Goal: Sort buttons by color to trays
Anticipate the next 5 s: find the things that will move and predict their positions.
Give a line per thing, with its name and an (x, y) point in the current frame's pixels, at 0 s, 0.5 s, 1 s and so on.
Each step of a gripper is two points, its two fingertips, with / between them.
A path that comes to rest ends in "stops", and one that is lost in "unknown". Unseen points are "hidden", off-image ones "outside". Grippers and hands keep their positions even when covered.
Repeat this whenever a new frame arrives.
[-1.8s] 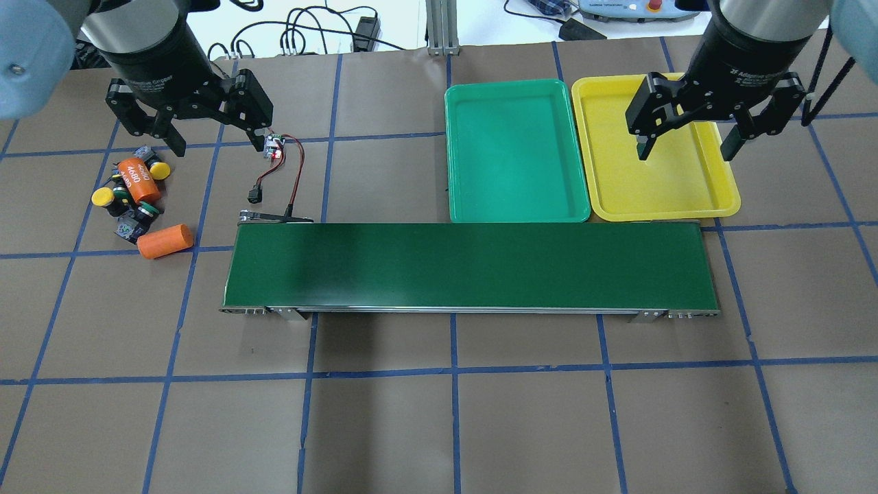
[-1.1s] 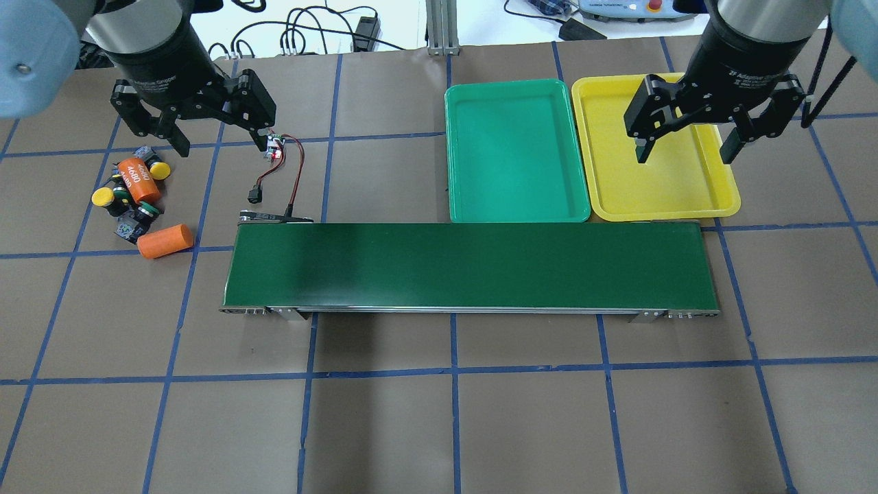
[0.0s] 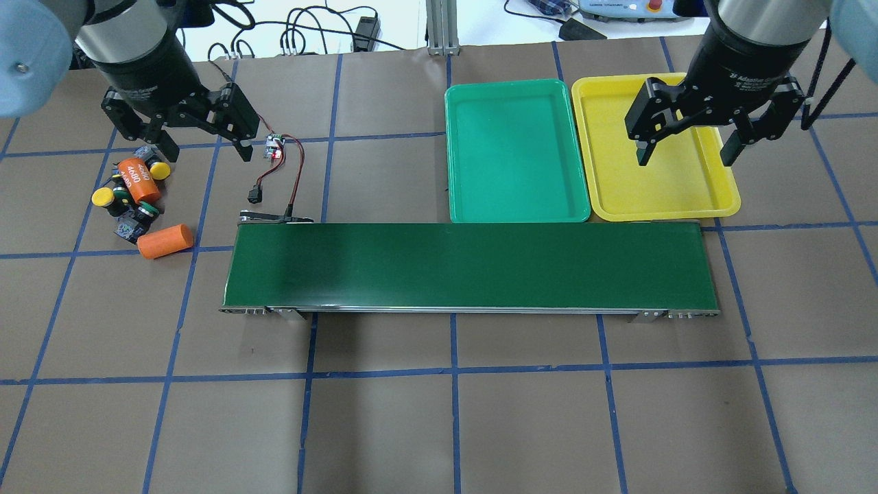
plain orange cylinder: (165, 242) (165, 242) (165, 242) (165, 242) (165, 242) (165, 241) (165, 239) (171, 240) (207, 247) (249, 254) (275, 263)
robot's left gripper: (179, 157)/(246, 156) (135, 161)/(186, 172) (146, 174)/(176, 198) (162, 206)/(175, 236) (164, 221)/(173, 254) (166, 224)/(175, 257) (171, 228)/(178, 252) (177, 233)/(181, 252) (239, 225)/(241, 248) (268, 246)/(270, 269) (270, 242)/(275, 275)

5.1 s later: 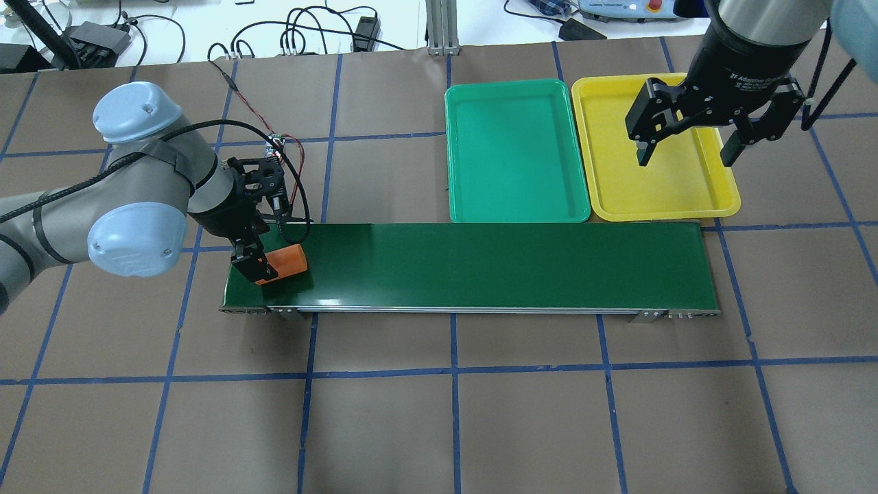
plain orange cylinder: (279, 265) (287, 264) (297, 263) (307, 262) (317, 262) (327, 262) (337, 262) (347, 262) (357, 262) (367, 262) (377, 261)
yellow push button: hidden (111, 200) (111, 200) (111, 200) (111, 200) (111, 200) (111, 201) (116, 201) (185, 223) (243, 243) (259, 251)
robot's left gripper: (267, 237)/(273, 274) (195, 204)/(210, 242) (116, 171)/(149, 190) (92, 185)/(131, 189) (85, 203)/(125, 202) (89, 209)/(129, 206) (102, 208)/(116, 207) (102, 205)/(118, 204) (176, 231)/(193, 229) (243, 253)/(260, 252) (260, 261)/(277, 260)

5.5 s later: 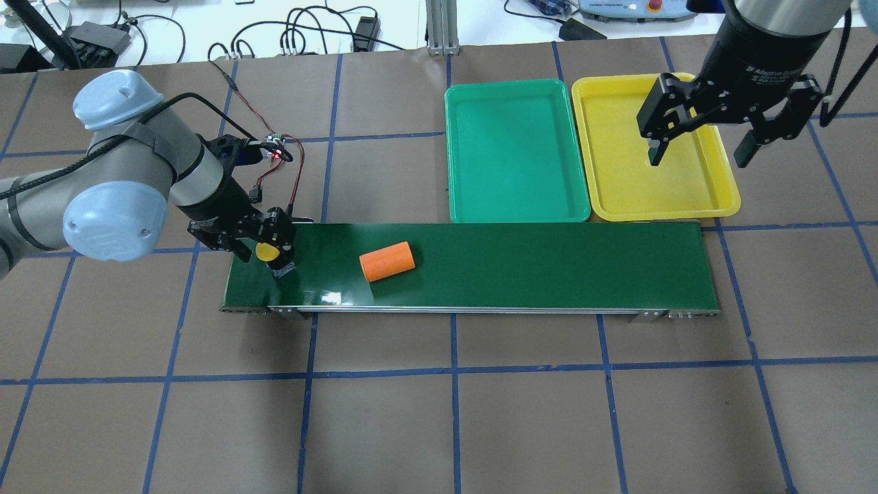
plain orange cylinder: (387, 261) (400, 261) (412, 261) (423, 261) (434, 261) (445, 261) (457, 261) (467, 261) (478, 261) (490, 261) (501, 261)
yellow push button: (274, 258) (287, 255) (299, 255) (310, 255) (322, 255) (333, 255) (343, 255) (354, 255) (365, 255) (376, 255) (389, 255)
orange cylinder marked 4680: hidden (139, 180) (139, 180) (139, 180) (139, 180) (139, 180) (150, 185) (186, 202) (222, 219) (252, 232) (267, 239)
robot's left gripper: (244, 250)/(289, 247) (183, 204)/(235, 198) (118, 154)/(167, 148) (106, 164)/(149, 159) (116, 180)/(158, 170) (124, 186)/(163, 176) (133, 185)/(156, 179) (132, 180)/(156, 175) (206, 201)/(232, 195) (243, 241)/(271, 232) (256, 250)/(279, 232)

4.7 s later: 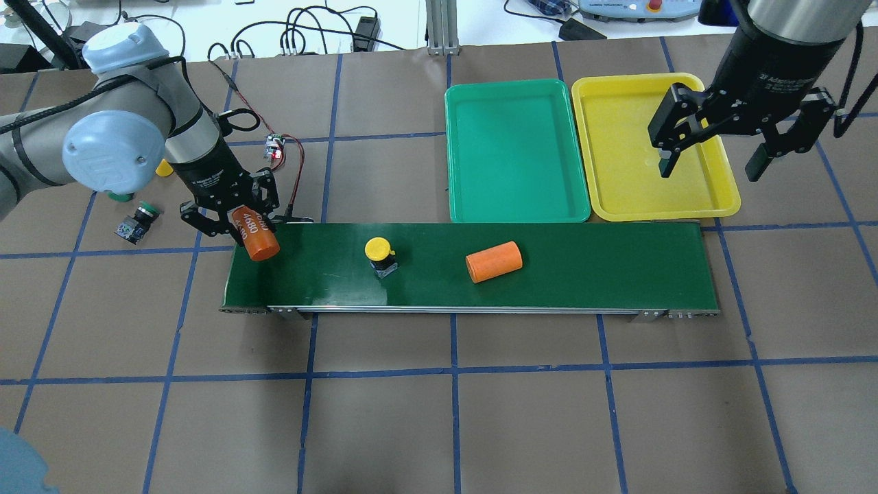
plain orange cylinder: (494, 261) (505, 261) (517, 261) (527, 260) (538, 260) (548, 259) (558, 258) (568, 257) (576, 257) (588, 257) (599, 257)
yellow push button: (380, 255) (393, 255) (403, 255) (414, 255) (425, 255) (435, 255) (445, 255) (455, 255) (465, 255) (477, 255) (488, 255)
orange cylinder marked 4680: (254, 233) (273, 243) (288, 258) (299, 256) (311, 253) (321, 253) (331, 254) (340, 255) (349, 255) (360, 255) (370, 255)
green push button: (137, 222) (137, 222) (137, 222) (137, 222) (137, 222) (137, 222) (137, 222) (137, 222) (137, 219) (177, 216) (234, 228)
robot's left gripper: (245, 242)/(272, 230) (267, 259)/(288, 239) (280, 273)/(300, 251) (243, 258)/(281, 226) (146, 237)/(195, 216) (110, 228)/(155, 225) (108, 222)/(142, 238) (116, 222)/(143, 241) (128, 226)/(140, 235) (170, 223)/(176, 238) (228, 228)/(228, 248)
robot's right gripper: (666, 172)/(746, 176) (667, 172)/(747, 176) (666, 172)/(746, 176) (665, 159)/(746, 164) (664, 160)/(744, 164) (639, 174)/(714, 176) (614, 186)/(689, 185) (613, 187)/(687, 186) (610, 190)/(683, 188) (607, 192)/(679, 191) (605, 194)/(677, 192)

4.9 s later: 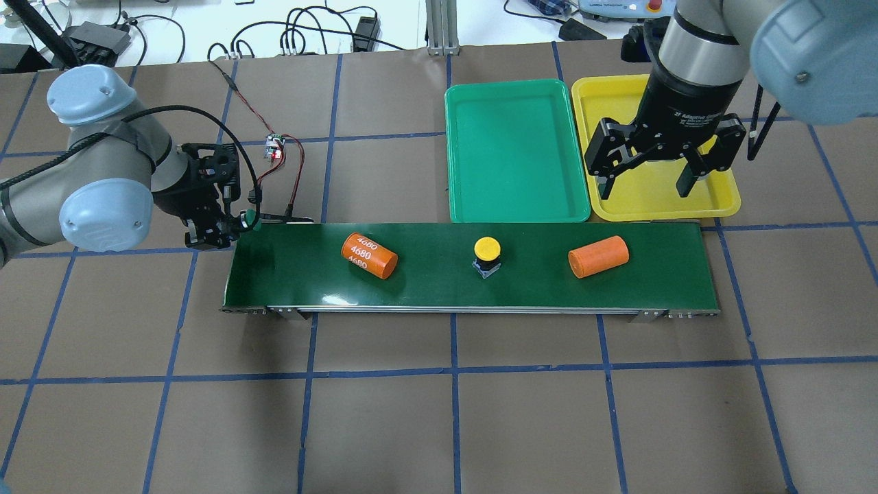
plain orange cylinder: (598, 257) (608, 257) (619, 254) (630, 254) (641, 254) (652, 254) (664, 254) (676, 254) (687, 253) (697, 253) (711, 254)
yellow push button: (487, 255) (497, 255) (508, 255) (519, 255) (531, 255) (542, 255) (553, 255) (565, 255) (575, 255) (585, 254) (601, 232)
orange cylinder marked 4680: (369, 255) (379, 255) (390, 256) (400, 257) (410, 257) (420, 257) (431, 257) (442, 258) (452, 258) (462, 258) (473, 258)
green push button: (232, 226) (256, 243) (278, 250) (291, 251) (301, 251) (311, 251) (321, 251) (332, 251) (342, 251) (352, 251) (362, 251)
yellow push button: hidden hidden hidden hidden (156, 161) (156, 161) (156, 161) (154, 164) (165, 164) (178, 162) (213, 191)
robot's left gripper: (224, 226)/(224, 245) (248, 245)/(248, 264) (253, 220)/(253, 260) (181, 159)/(184, 203) (142, 120)/(139, 160) (143, 130)/(139, 165) (152, 144)/(147, 178) (158, 148)/(154, 179) (163, 156)/(161, 172) (170, 158)/(168, 173) (215, 192)/(215, 208)
robot's right gripper: (606, 194)/(677, 192) (603, 196)/(673, 195) (585, 219)/(652, 216) (573, 248)/(634, 243) (574, 243)/(634, 237) (571, 239)/(630, 235) (567, 243)/(626, 241) (558, 243)/(615, 241) (556, 248)/(612, 246) (566, 255)/(605, 252) (587, 234)/(611, 231)

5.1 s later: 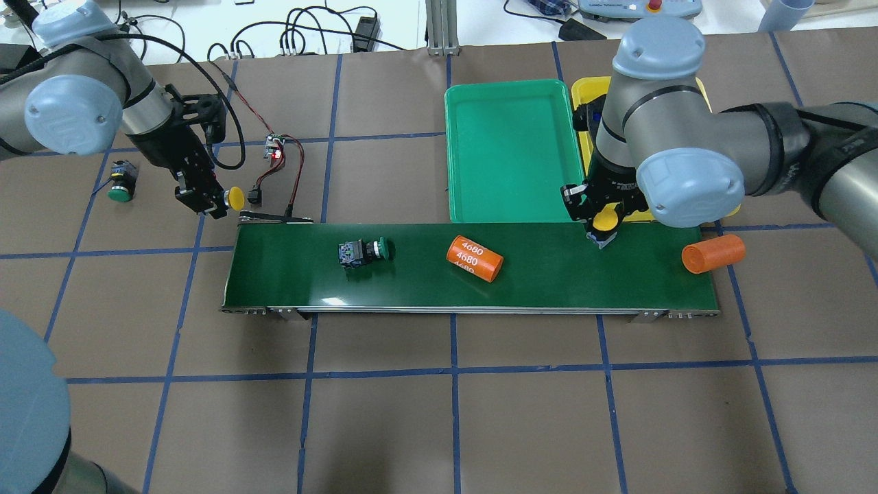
plain orange cylinder: (713, 254) (757, 251) (762, 252) (762, 253) (763, 254) (763, 254) (763, 254) (763, 254) (763, 254) hidden hidden
yellow push button: (604, 226) (654, 178) (648, 171) (636, 169) (624, 166) stops
orange cylinder marked 4680: (475, 258) (486, 258) (497, 258) (509, 258) (520, 258) (529, 259) (539, 259) (549, 261) (560, 262) (572, 263) (583, 263)
green push button: (364, 251) (375, 251) (386, 251) (397, 251) (407, 251) (417, 251) (426, 251) (438, 251) (449, 251) (460, 251) (471, 251)
yellow push button: (221, 199) (252, 229) (267, 239) (279, 247) (292, 256) (301, 257) (310, 257) (320, 257) (331, 257) (342, 257) (353, 257)
robot's left gripper: (223, 198)/(222, 215) (255, 227)/(256, 245) (266, 244)/(269, 267) (240, 202)/(248, 242) (169, 150)/(168, 190) (108, 146)/(101, 185) (96, 155)/(90, 192) (91, 160)/(104, 189) (98, 166)/(128, 181) (103, 175)/(140, 184) (119, 179)/(135, 182)
robot's right gripper: (589, 226)/(614, 222) (639, 177)/(662, 173) (663, 143)/(684, 137) (656, 147)/(697, 135) (654, 167)/(703, 155) (650, 217)/(705, 209) (648, 246)/(706, 236) (648, 255)/(695, 230) (648, 264)/(680, 227) (650, 264)/(663, 218) (644, 261)/(644, 211)

